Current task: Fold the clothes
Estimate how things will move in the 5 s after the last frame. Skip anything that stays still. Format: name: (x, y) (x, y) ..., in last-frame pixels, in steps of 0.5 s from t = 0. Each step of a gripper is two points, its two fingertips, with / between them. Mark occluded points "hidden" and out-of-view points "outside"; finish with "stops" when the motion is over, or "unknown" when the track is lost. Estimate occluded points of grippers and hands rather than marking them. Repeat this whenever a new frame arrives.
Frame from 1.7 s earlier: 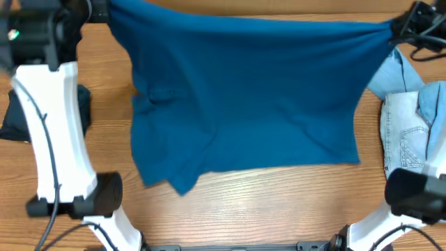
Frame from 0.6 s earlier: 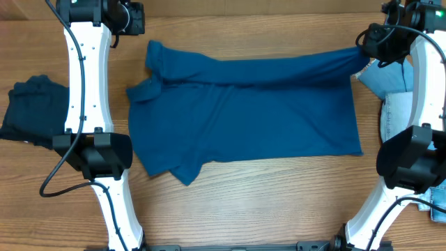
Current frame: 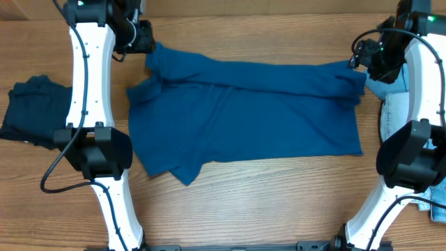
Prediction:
blue polo shirt: (236, 112) (236, 112) (231, 107) (229, 104) (229, 104) (229, 104) (229, 104) (230, 103) (233, 101) (236, 93) (206, 106)
robot's left gripper: (140, 47)/(154, 45) (158, 49)/(171, 47) (169, 40)/(169, 40) (151, 7)/(151, 7) (151, 9)/(151, 9) (151, 9)/(151, 9) (151, 9)/(151, 9) (151, 10)/(151, 10) (152, 12)/(152, 12) outside (20, 23)/(20, 23)
robot's right gripper: (349, 66)/(370, 76) (339, 72)/(359, 84) (339, 71)/(359, 83) (340, 69)/(361, 80) (325, 90)/(342, 99) (325, 92)/(334, 97) (325, 92)/(337, 98) (329, 96)/(330, 97) (349, 55)/(350, 55) (408, 36)/(408, 37) outside

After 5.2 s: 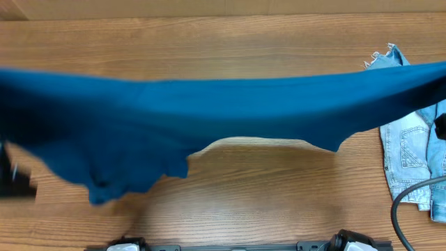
blue polo shirt: (185, 119) (215, 197) (219, 129) (239, 85) (240, 90) (237, 102) (236, 109) stops
robot's left gripper: outside outside (31, 20)/(31, 20) outside (132, 11)/(132, 11) (141, 35)/(142, 35) (136, 52)/(145, 52) (149, 56)/(154, 56) (117, 53)/(134, 51) (140, 59)/(157, 55) (155, 60)/(156, 60)
robot's right gripper: outside outside (436, 43)/(436, 43) (376, 18)/(376, 18) (365, 21)/(366, 21) (359, 45)/(360, 45) (355, 52)/(368, 56) (345, 68)/(360, 75) (365, 57)/(391, 67) (352, 56)/(380, 66) (352, 56)/(380, 65)

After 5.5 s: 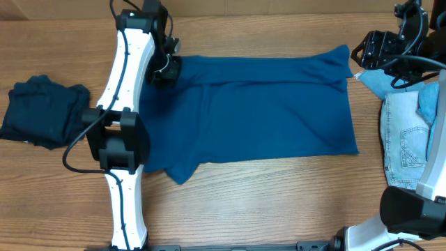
robot's left gripper: (164, 84)/(173, 84) (157, 92)/(157, 92) (150, 66)/(153, 66) (167, 76)/(167, 76) (167, 69)/(172, 70) (167, 56)/(177, 57) (175, 66)/(182, 65) (182, 65)/(182, 65) (167, 59)/(182, 57) (171, 63)/(185, 61) (184, 67)/(184, 67)

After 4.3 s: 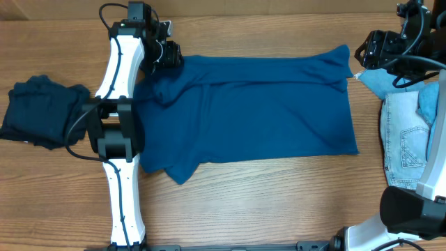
robot's left gripper: (169, 62)/(183, 61) (180, 66)/(188, 66) (182, 66)/(182, 66) (203, 88)/(205, 88) (195, 88)/(199, 88) (132, 55)/(151, 53) (190, 76)/(190, 76) (216, 113)/(217, 113) (183, 77)/(183, 77) (215, 120)/(215, 120) (180, 61)/(183, 61)

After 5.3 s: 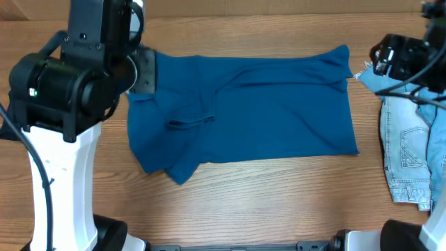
robot's left gripper: (135, 64)/(143, 64) (100, 119)/(118, 115) (160, 173)/(179, 168) (172, 183)/(190, 178) (186, 183)/(186, 183) (188, 171)/(188, 171) (185, 167)/(185, 167) (171, 149)/(174, 149) (174, 135)/(178, 135) (172, 129)/(176, 129) (167, 105)/(169, 105)
robot's right gripper: (372, 52)/(409, 62) (388, 72)/(430, 93) (345, 113)/(375, 134) (330, 137)/(356, 159) (330, 136)/(356, 159) (334, 146)/(346, 161) (342, 160)/(342, 160) (352, 152)/(352, 152) (342, 145)/(342, 145) (343, 142)/(343, 142) (343, 122)/(343, 122)

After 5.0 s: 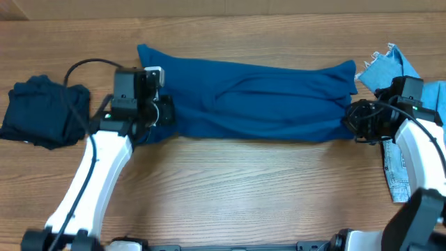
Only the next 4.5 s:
robot's left gripper: (167, 105)/(169, 105) (177, 108)/(179, 107) (142, 90)/(163, 87) (147, 132)/(165, 130) (155, 124)/(155, 124) (140, 97)/(157, 97) (159, 89)/(178, 88) (181, 96)/(192, 88) (185, 101)/(185, 101) (197, 87)/(197, 87)
robot's right gripper: (343, 122)/(343, 122) (344, 101)/(344, 101) (342, 97)/(355, 112) (347, 94)/(362, 109) (347, 94)/(362, 109) (347, 94)/(362, 109) (340, 94)/(356, 107) (299, 92)/(319, 99) stops

